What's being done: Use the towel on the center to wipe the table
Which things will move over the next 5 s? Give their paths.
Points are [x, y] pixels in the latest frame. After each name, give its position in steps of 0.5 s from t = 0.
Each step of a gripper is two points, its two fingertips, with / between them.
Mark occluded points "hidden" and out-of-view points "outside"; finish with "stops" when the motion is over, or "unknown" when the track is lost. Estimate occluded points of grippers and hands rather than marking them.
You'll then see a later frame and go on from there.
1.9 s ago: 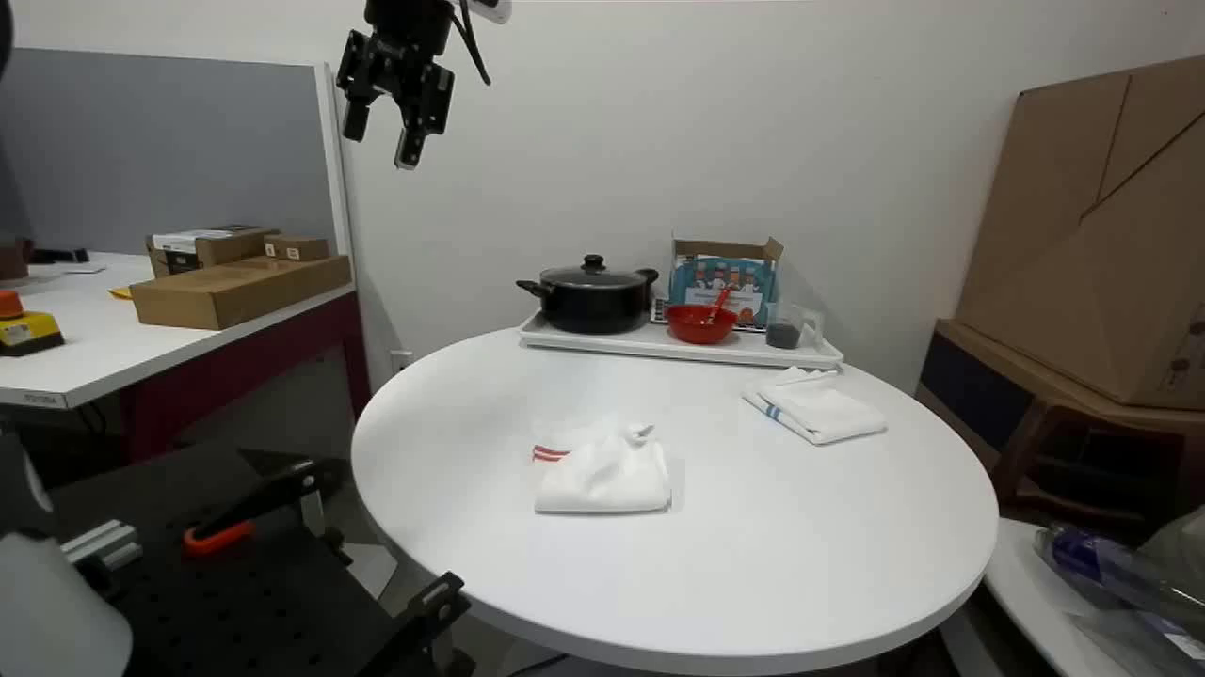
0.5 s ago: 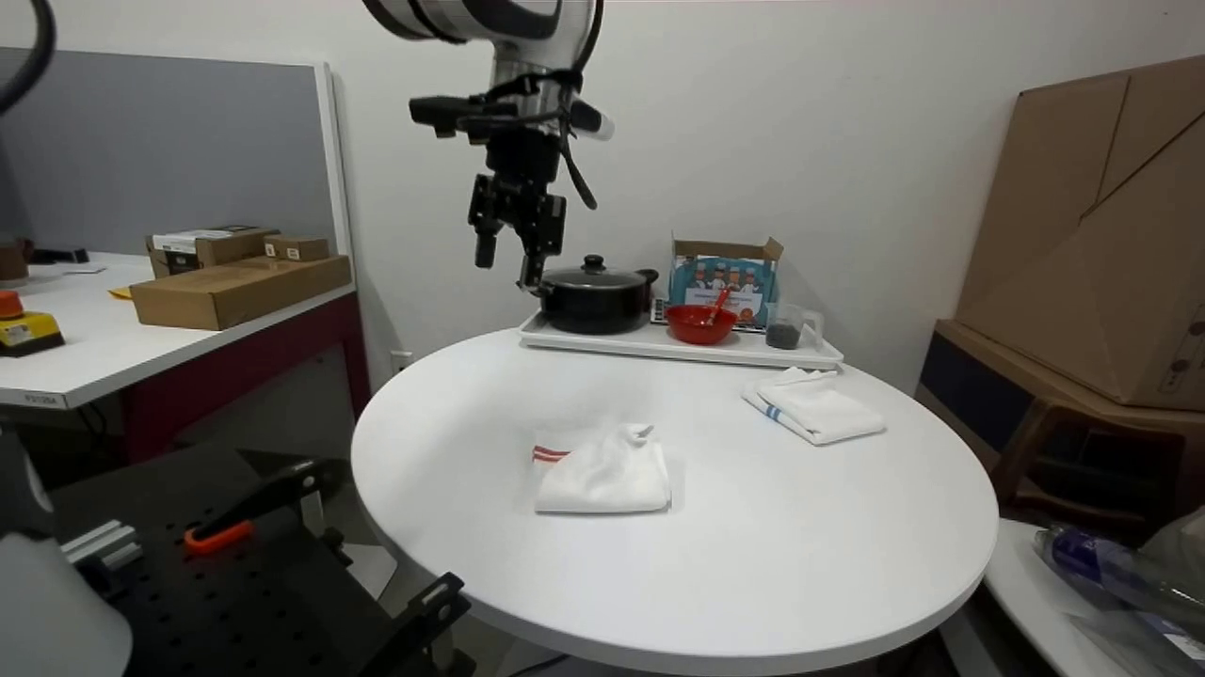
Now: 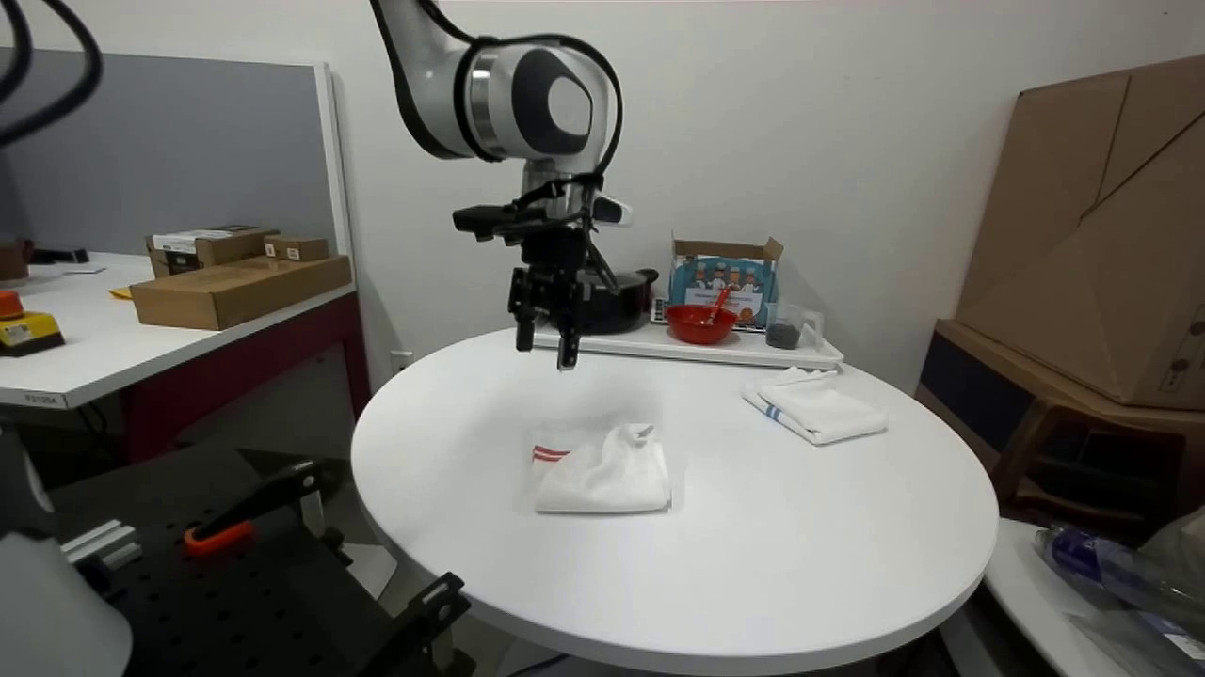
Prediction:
white towel with red stripes: [602, 470] [602, 470] [602, 470] [594, 467] [567, 448] [567, 434] [591, 426] [614, 418] [636, 440] [590, 473] [482, 453]
gripper: [566, 368]/[527, 351] [586, 427]/[549, 406] [591, 440]/[554, 417] [574, 450]/[554, 437] [550, 438]/[544, 433] [520, 407]/[514, 403] [531, 394]/[525, 390] [587, 405]/[581, 400] [612, 431]/[606, 425] [562, 463]/[556, 456] [442, 449]/[438, 446]

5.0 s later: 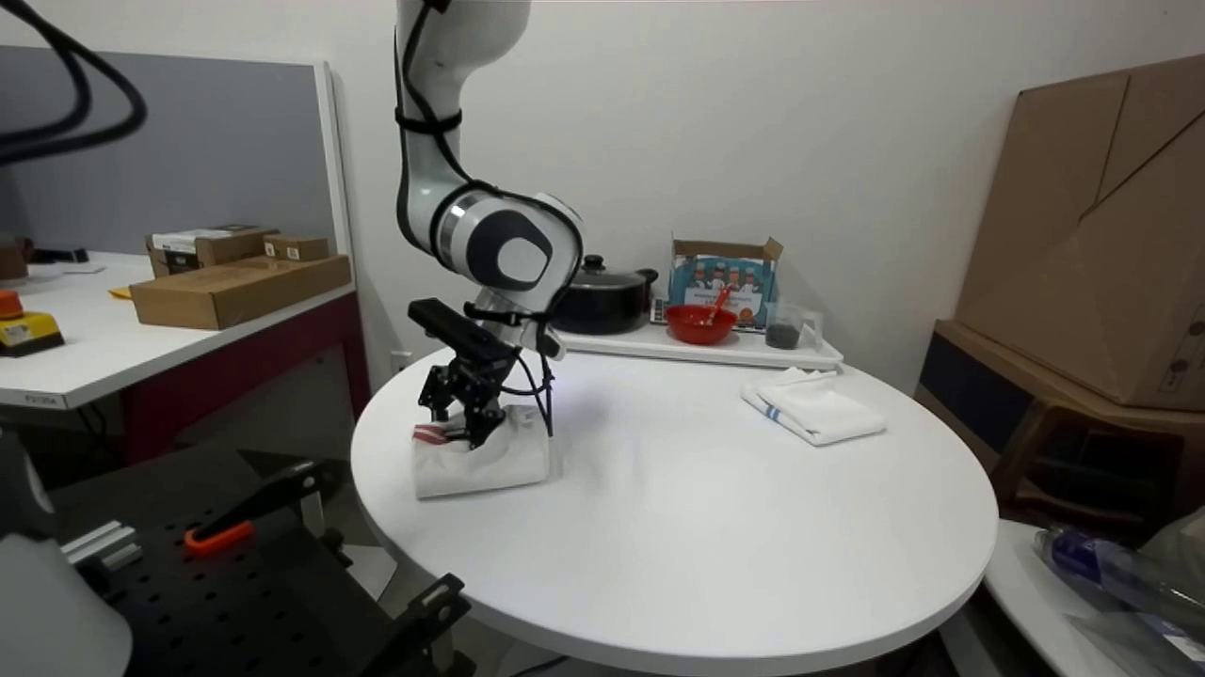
white towel with red stripes: [482, 453] [500, 417] [558, 405] [618, 423] [606, 455] [517, 444] [489, 409] [536, 394] [606, 402] [641, 432] [610, 445]
gripper: [442, 449]/[438, 446] [440, 416]/[437, 415] [521, 413]/[518, 412] [584, 429]/[581, 428] [580, 460]/[577, 458] [476, 450]/[474, 448] [434, 408]/[432, 406] [501, 396]/[498, 394] [568, 405]/[565, 403] [624, 430]/[622, 427] [566, 449]/[564, 447]

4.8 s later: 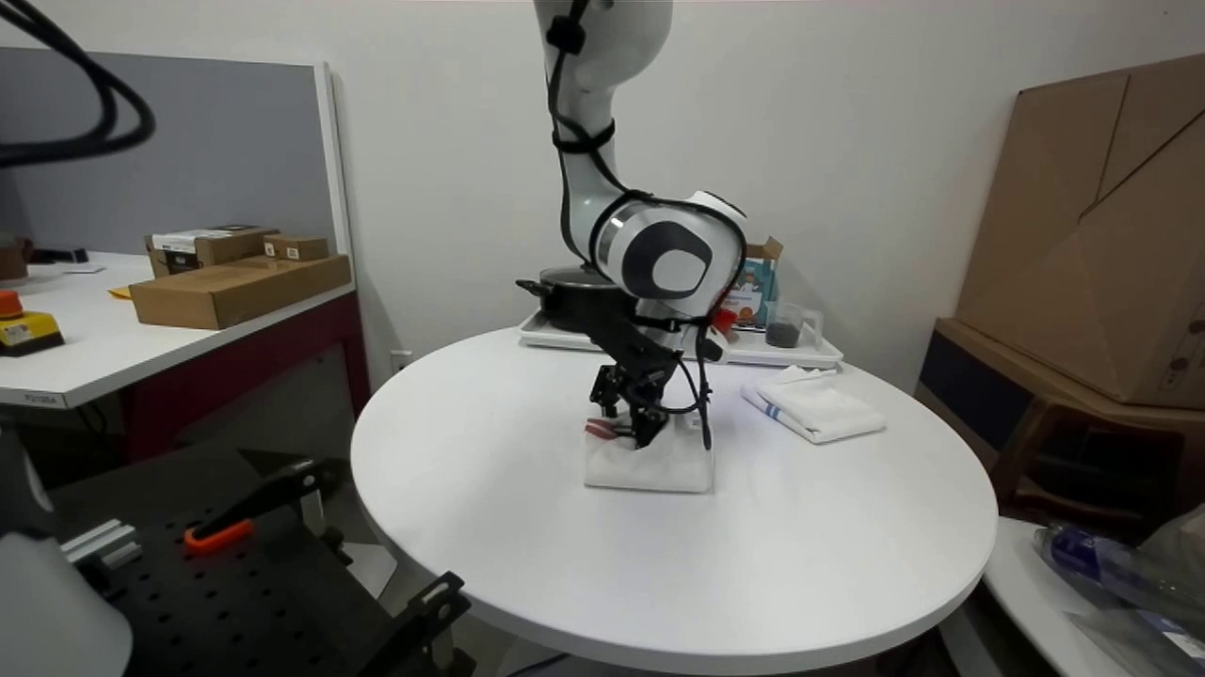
white towel with red stripes: [648, 453] [553, 433] [458, 414] [540, 393] [638, 408] [661, 430] [599, 422] [538, 415] [512, 412] [539, 415] [567, 419]
gripper: [610, 445]/[607, 443] [483, 442]/[481, 440] [417, 413]/[414, 411] [500, 390]/[498, 389] [614, 410]/[612, 408] [632, 437]/[630, 435] [514, 447]/[511, 445] [424, 422]/[421, 420] [501, 408]/[499, 406] [543, 419]/[522, 403] [561, 383]/[519, 355]

